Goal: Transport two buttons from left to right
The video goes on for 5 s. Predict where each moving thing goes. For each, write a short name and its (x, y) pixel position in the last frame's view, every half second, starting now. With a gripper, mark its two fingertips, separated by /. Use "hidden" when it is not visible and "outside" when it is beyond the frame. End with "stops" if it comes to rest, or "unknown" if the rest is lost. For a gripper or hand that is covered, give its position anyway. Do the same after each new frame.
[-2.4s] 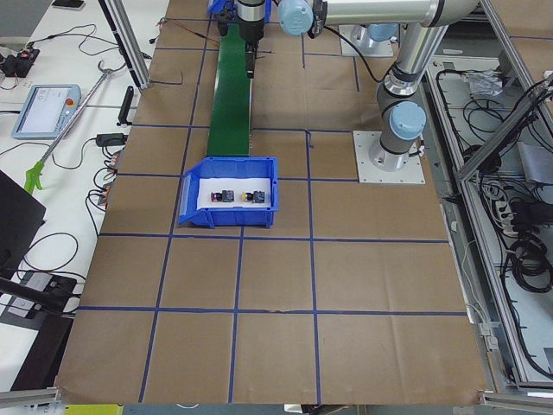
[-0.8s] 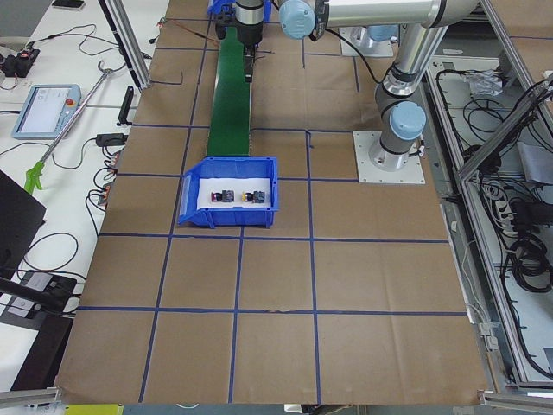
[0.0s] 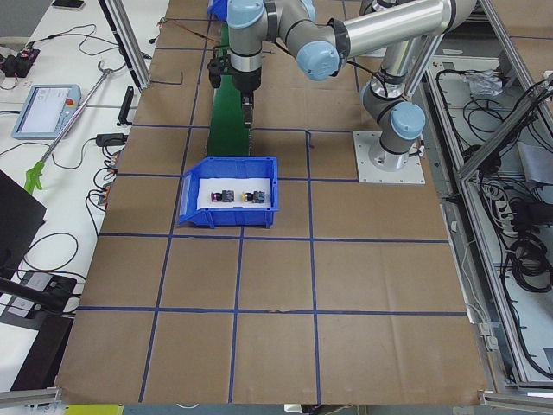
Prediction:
yellow push button: (253, 197) (253, 197) (253, 197) (253, 197) (253, 197) (253, 197) (253, 197) (253, 197) (247, 195) (239, 182) (230, 162)
robot's left gripper: (247, 124)/(247, 104) (251, 161)/(251, 138) (245, 175)/(248, 152) (244, 188)/(249, 166) (246, 195)/(250, 173) (246, 202)/(250, 181) (253, 206)/(256, 185) (254, 208)/(256, 191) (248, 204)/(249, 194) (240, 191)/(241, 181) (230, 168)/(232, 157)

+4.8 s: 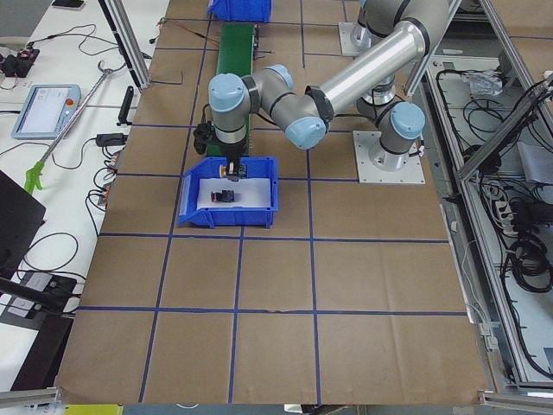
yellow push button: (233, 171) (227, 152) (221, 132) (221, 129) (224, 131) (227, 130) (228, 125) (229, 121) (229, 118) (229, 115) hidden
robot's left gripper: (236, 182)/(237, 171) (224, 147)/(226, 137) (223, 132)/(225, 124) (222, 137)/(224, 129) (228, 140)/(229, 132) (226, 136)/(226, 118) (225, 115)/(227, 96) (224, 114)/(228, 95) (223, 148)/(226, 126) (220, 176)/(226, 154) (216, 191)/(222, 169)

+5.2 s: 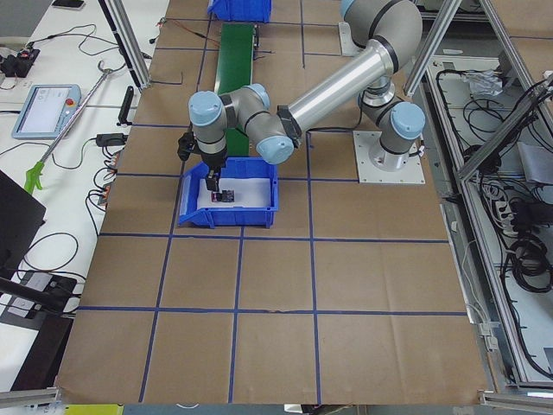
yellow push button: hidden (230, 105) (230, 102) (230, 99) (231, 96) hidden hidden (231, 86) (231, 82) (232, 80) hidden
red push button: (223, 196) (223, 196) (222, 197) (222, 197) (221, 196) (218, 181) (216, 164) (213, 141) (215, 124) (217, 115) (220, 122)
robot's left gripper: (217, 195)/(222, 173) (220, 203)/(225, 182) (222, 207)/(226, 186) (220, 207)/(223, 190) (219, 201)/(220, 192) (215, 189)/(217, 179) (215, 172)/(217, 162) (214, 151)/(216, 142) (214, 126)/(216, 118) (219, 121)/(221, 113) (222, 132)/(225, 125)
robot's right gripper: outside outside outside outside outside outside (264, 1)/outside (260, 5)/outside (255, 13)/(257, 3) (249, 21)/(251, 11) (247, 22)/(250, 12)

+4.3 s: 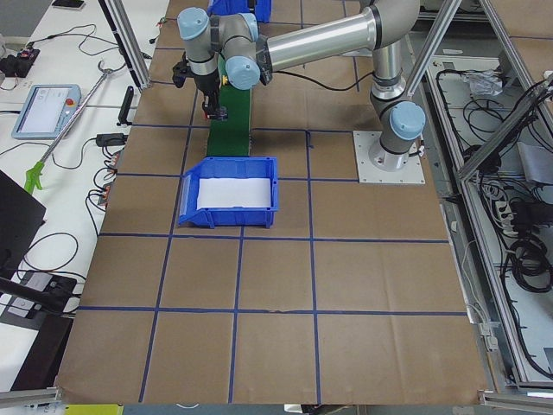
yellow push button: (232, 80) hidden hidden hidden hidden hidden (233, 59) (233, 56) (233, 53) (234, 50) (234, 47)
red push button: (216, 112) (219, 120) (222, 127) (225, 134) (226, 131) (226, 128) (227, 124) (227, 119) (227, 115) (227, 111) (228, 107)
robot's left gripper: (216, 119)/(218, 111) (222, 128)/(224, 121) (224, 137)/(226, 129) (224, 139)/(227, 131) (218, 131)/(223, 114) (230, 105)/(234, 86) (247, 82)/(250, 65) (249, 81)/(252, 64) (249, 78)/(252, 61) stops
robot's right gripper: (251, 19)/(253, 8) (247, 22)/(250, 12) (247, 22)/(249, 11) (247, 22)/(249, 12) (247, 22)/(250, 12) (247, 21)/(249, 11) (246, 21)/(249, 11) (244, 26)/(247, 16) (235, 36)/(238, 27) (232, 41)/(235, 33) (233, 44)/(237, 35)

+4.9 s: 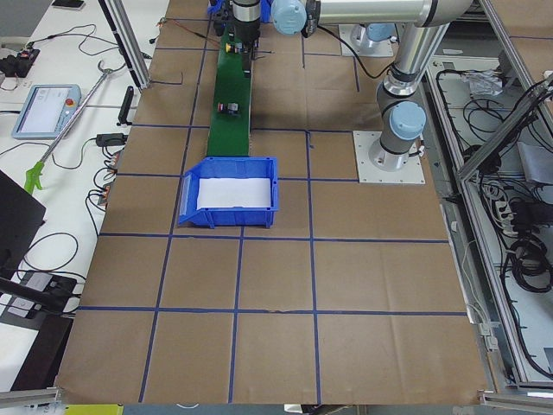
red push button: (228, 108) (229, 104) (229, 100) (229, 97) (229, 93) (229, 90) (230, 85) (231, 81) (231, 77) (232, 73) (232, 70)
robot's right gripper: (233, 43)/(236, 35) (234, 47)/(238, 38) (236, 48)/(239, 39) (240, 41)/(241, 35) (236, 3)/outside outside outside outside (256, 5)/(256, 0) (257, 8)/(256, 3) (253, 3)/outside

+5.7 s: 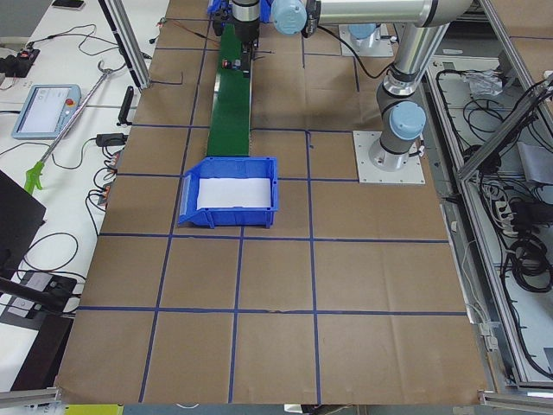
red push button: (232, 65) (232, 61) (232, 58) (232, 54) (233, 51) (234, 48) (234, 45) (234, 42) hidden hidden hidden
robot's right gripper: outside outside (231, 13)/(233, 5) (232, 21)/(233, 13) (231, 28)/(234, 20) (232, 36)/(235, 27) (233, 43)/(236, 33) (235, 49)/(238, 39) (238, 47)/(239, 42) (235, 30)/(236, 25) outside

